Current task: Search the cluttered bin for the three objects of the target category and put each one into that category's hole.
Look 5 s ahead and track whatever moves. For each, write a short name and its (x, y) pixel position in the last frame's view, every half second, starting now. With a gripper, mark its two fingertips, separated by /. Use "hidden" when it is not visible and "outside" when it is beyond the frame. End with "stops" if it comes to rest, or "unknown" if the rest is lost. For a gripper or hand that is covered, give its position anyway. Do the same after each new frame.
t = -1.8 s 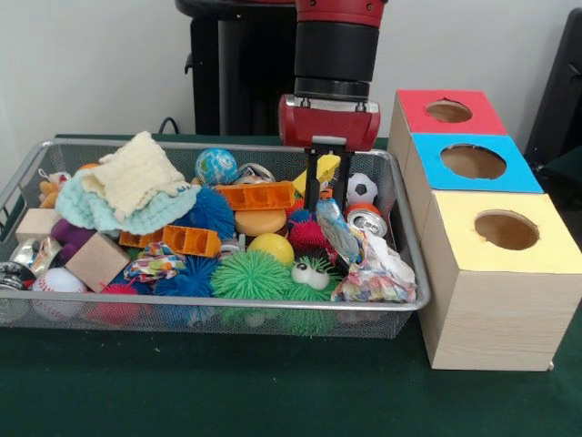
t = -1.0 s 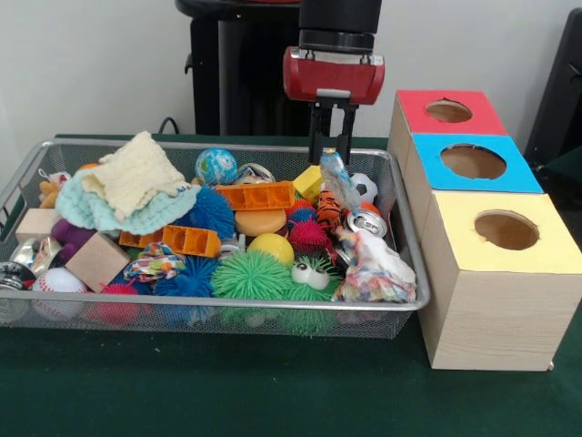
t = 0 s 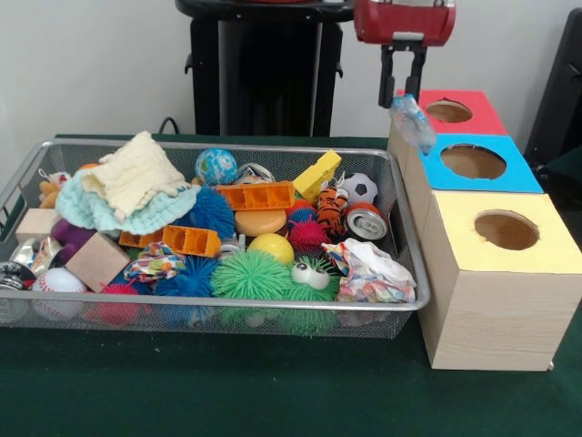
crushed clear plastic bottle: (413, 124) (424, 106) (429, 103) (436, 115) (443, 122) (460, 122) (469, 119) (471, 119) (464, 121) (464, 127) (471, 137)
gripper: (398, 107)/(389, 106) (410, 88)/(401, 87) (413, 83)/(403, 83) (422, 95)/(413, 95) (423, 108)/(415, 108) (445, 105)/(436, 105) (459, 101)/(451, 101) (457, 101)/(448, 101) (448, 102)/(439, 102) (447, 109)/(439, 109) (455, 117)/(447, 117)

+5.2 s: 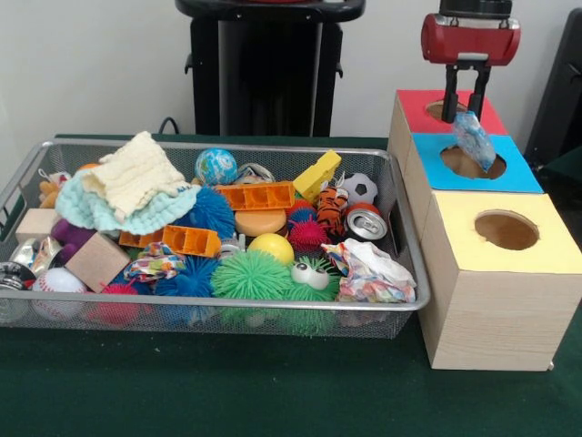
crushed clear plastic bottle: (474, 141) (471, 145) (465, 156) stops
gripper: (459, 121)/(451, 121) (462, 123)/(449, 123) (473, 124)/(440, 123) (472, 120)/(438, 118) (466, 109)/(431, 108) (450, 108)/(448, 108) (449, 108)/(449, 108) (448, 109)/(448, 109) (443, 116)/(443, 116) (429, 126)/(429, 126) (424, 129)/(424, 129)

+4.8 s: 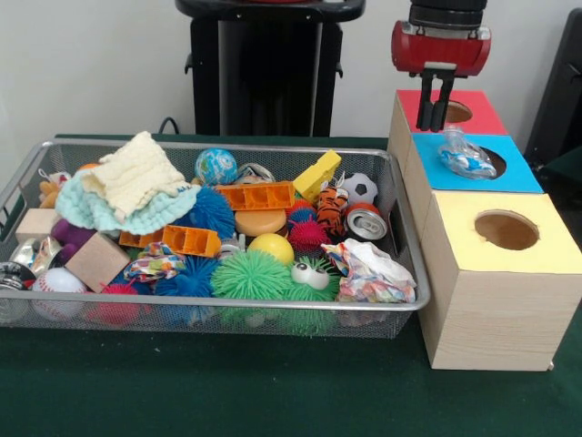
gripper: (424, 129)/(424, 129) (425, 127)/(425, 127) (438, 104)/(438, 104) (439, 97)/(439, 97) (428, 100)/(428, 100) (428, 100)/(428, 100) (431, 100)/(431, 100) (435, 99)/(435, 99) (435, 106)/(435, 106) (428, 122)/(428, 122) (427, 127)/(427, 127)

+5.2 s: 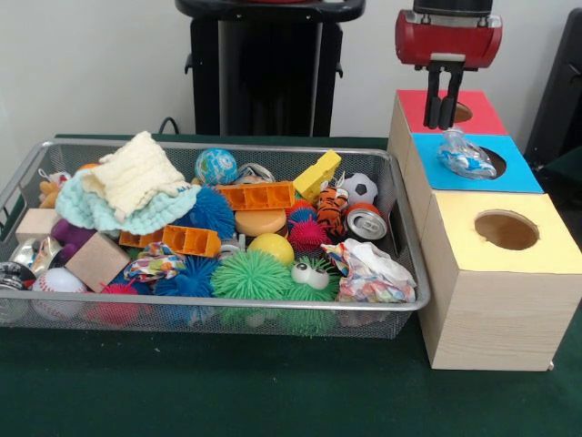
gripper: (432, 127)/(432, 127) (434, 126)/(434, 126) (434, 127)/(434, 127) (430, 134)/(430, 134) (432, 139)/(432, 139) (440, 139)/(440, 139) (440, 139)/(440, 139) (440, 139)/(440, 139) (431, 146)/(431, 146) (422, 157)/(422, 157) (421, 159)/(421, 159)

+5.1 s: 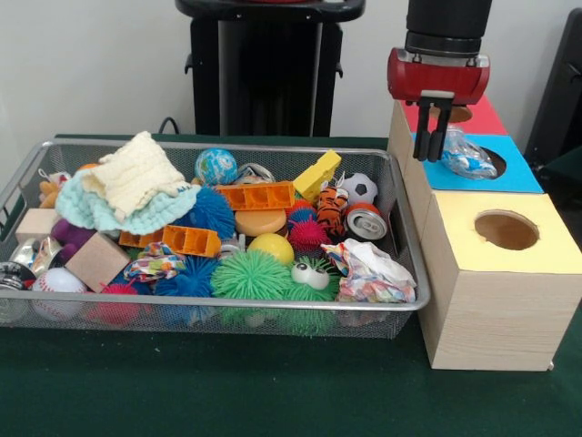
gripper: (421, 159)/(421, 159) (424, 156)/(424, 156) (439, 144)/(439, 144) (449, 135)/(449, 135) (442, 136)/(442, 136) (439, 141)/(439, 141) (442, 141)/(442, 141) (446, 137)/(446, 137) (440, 135)/(440, 135) (437, 135)/(437, 135) (436, 139)/(436, 139)

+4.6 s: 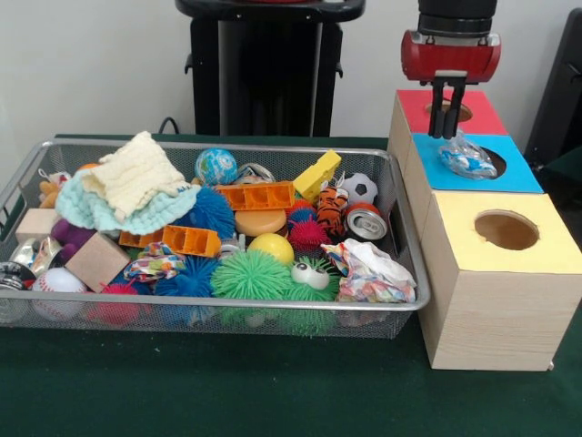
gripper: (437, 136)/(437, 136) (436, 138)/(436, 138) (442, 137)/(442, 137) (446, 136)/(446, 136) (446, 136)/(446, 136) (446, 135)/(446, 135) (446, 117)/(446, 117) (449, 85)/(449, 85) (456, 84)/(456, 84) (463, 96)/(463, 96) (462, 101)/(462, 101)

